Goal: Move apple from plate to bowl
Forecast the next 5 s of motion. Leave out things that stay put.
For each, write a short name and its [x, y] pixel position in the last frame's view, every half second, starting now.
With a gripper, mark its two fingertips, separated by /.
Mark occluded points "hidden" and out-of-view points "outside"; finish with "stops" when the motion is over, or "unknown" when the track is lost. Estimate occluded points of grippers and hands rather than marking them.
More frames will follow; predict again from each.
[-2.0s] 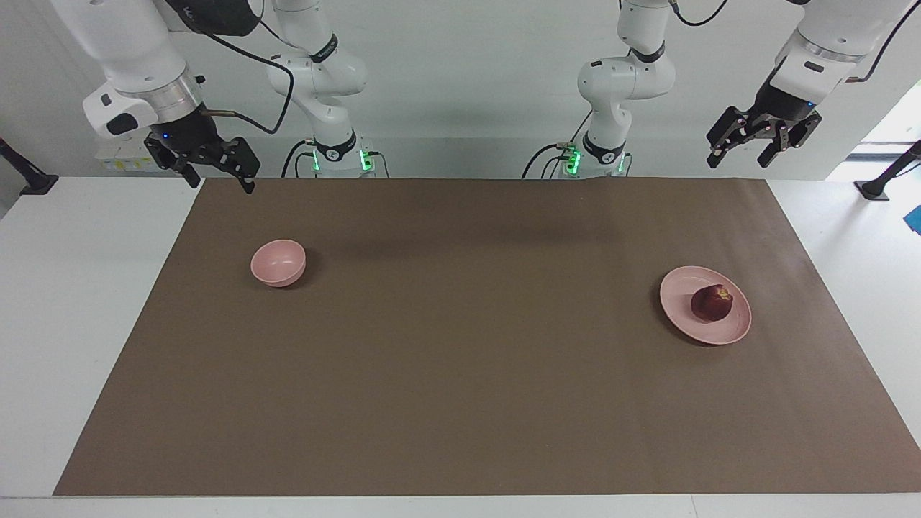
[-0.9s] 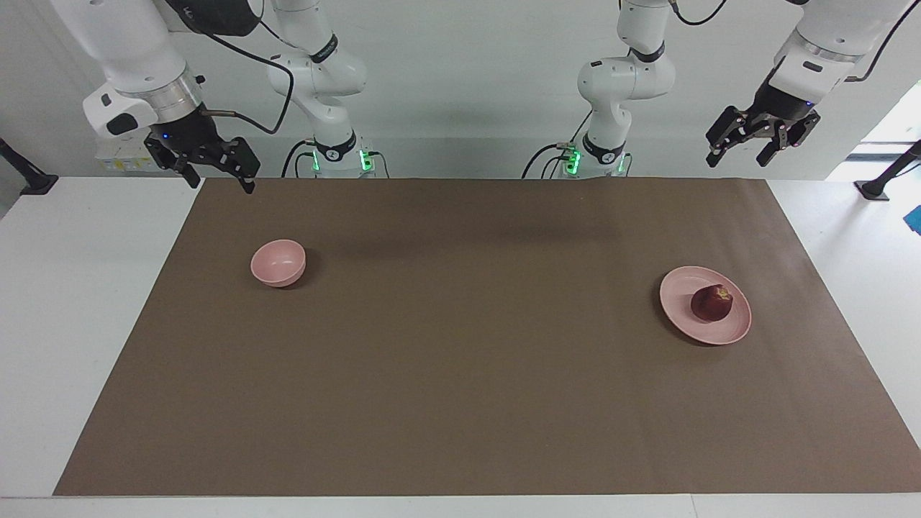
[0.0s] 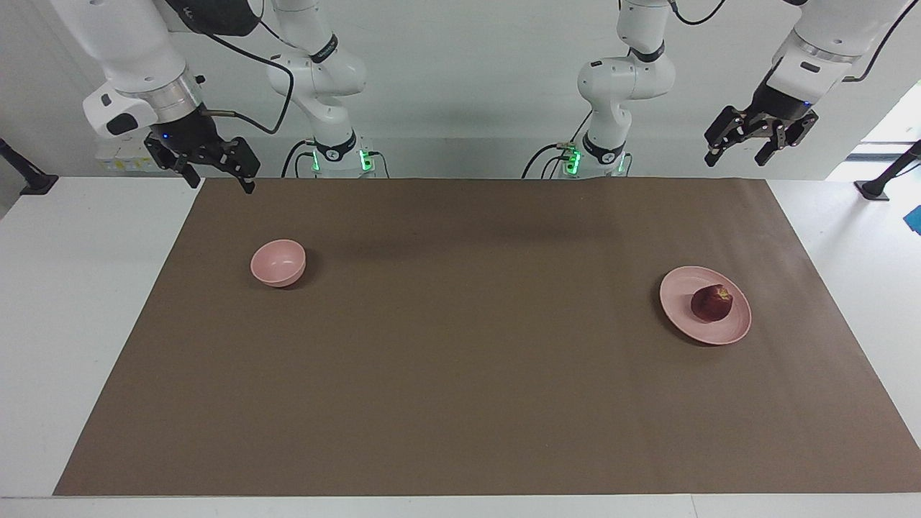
robot's left gripper: [712, 162]/[759, 161] [711, 161]/[757, 160] [710, 161]/[757, 160] [721, 179]/[766, 177] [716, 227]/[757, 222] [737, 276]/[772, 267] [709, 302]/[741, 293] [701, 305]/[732, 296] [698, 309]/[730, 300] [698, 310]/[724, 303] [714, 300]/[741, 294]

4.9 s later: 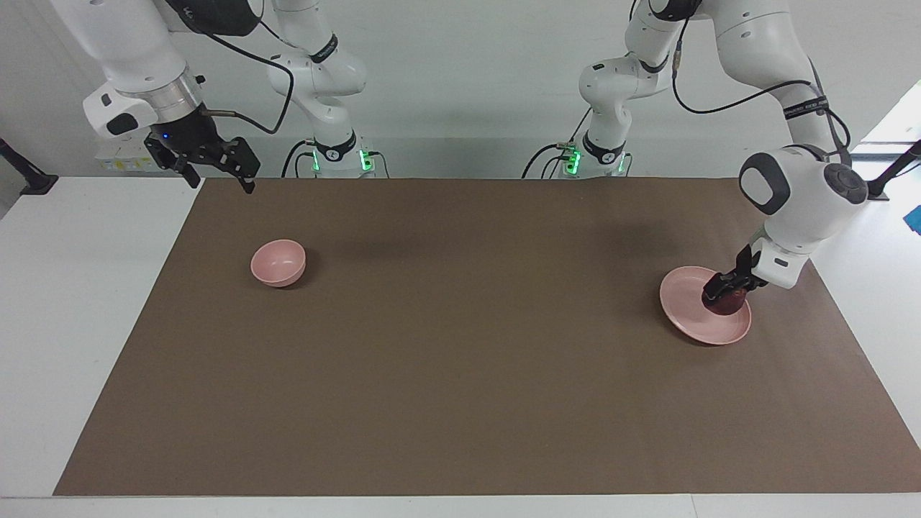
dark red apple: [724, 296] [723, 281] [715, 263] [691, 240] [662, 214] [603, 201] [555, 192] [530, 192] [523, 193] stops
robot's left gripper: [707, 303]/[734, 297] [720, 292]/[744, 287] [704, 267]/[720, 265] [682, 242]/[692, 246] [652, 210]/[660, 221] [605, 190]/[613, 207] [546, 187]/[559, 204] [517, 183]/[532, 200] [510, 189]/[526, 204] [498, 186]/[515, 202] [499, 187]/[516, 203]
robot's right gripper: [198, 184]/[249, 189] [198, 184]/[249, 189] [218, 196]/[268, 198] [292, 202]/[334, 196] [361, 194]/[390, 194] [426, 181]/[447, 196] [469, 184]/[479, 215] [488, 194]/[493, 229] [498, 189]/[508, 221] [511, 180]/[524, 210] [516, 183]/[527, 207]

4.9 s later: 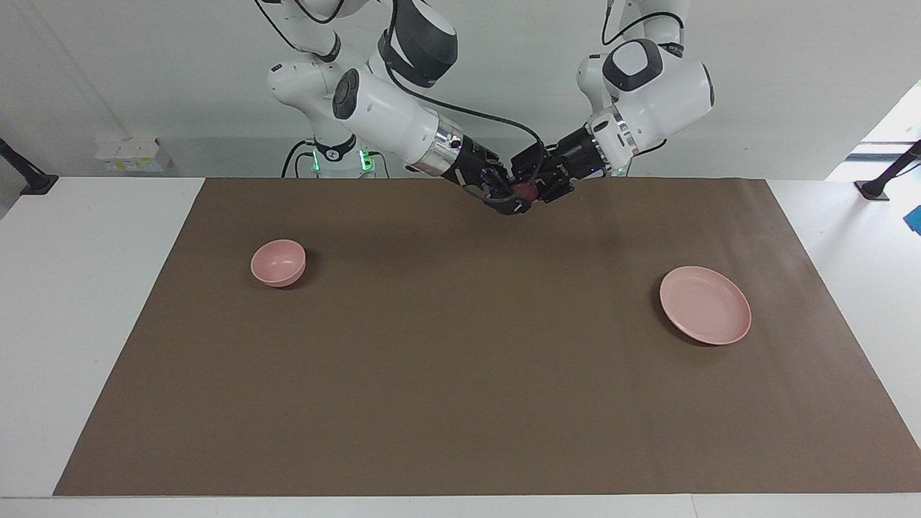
dark red apple: [520, 190] [518, 189] [490, 190] [455, 195] [394, 210] [323, 225] [276, 246] [270, 260] [278, 265] stops
robot's left gripper: [499, 187]/[516, 203] [498, 186]/[515, 201] [499, 174]/[520, 194] [524, 174]/[550, 193] [592, 180]/[626, 191] [624, 187]/[666, 190] [691, 176]/[738, 177] [705, 179]/[754, 178] stops
robot's right gripper: [516, 183]/[527, 207] [515, 181]/[526, 205] [494, 179]/[505, 203] [460, 188]/[470, 212] [393, 201]/[409, 222] [316, 217]/[342, 232] [252, 244]/[278, 253] [265, 258]/[289, 267] [263, 260]/[296, 272] [236, 241]/[277, 249] [196, 216]/[247, 219]

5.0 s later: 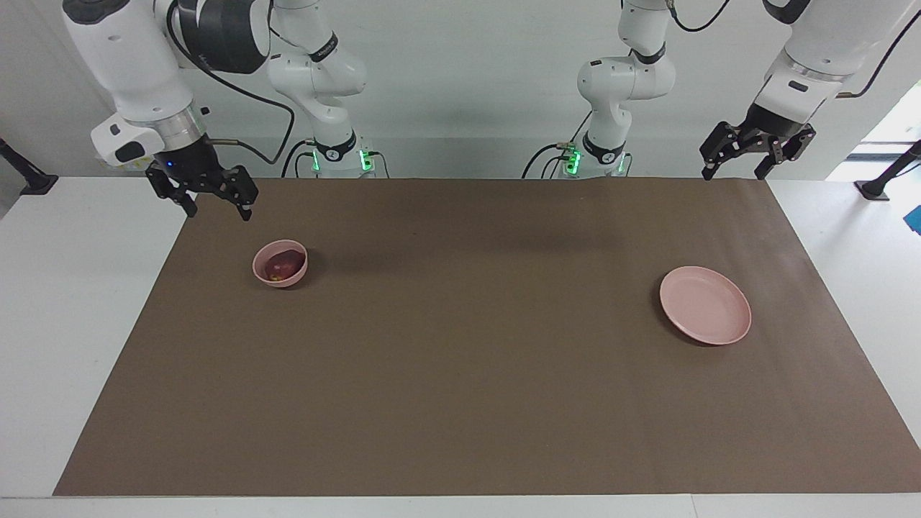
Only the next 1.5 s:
robot's right gripper: [195, 212]/[246, 215] [201, 200]/[254, 202] stops

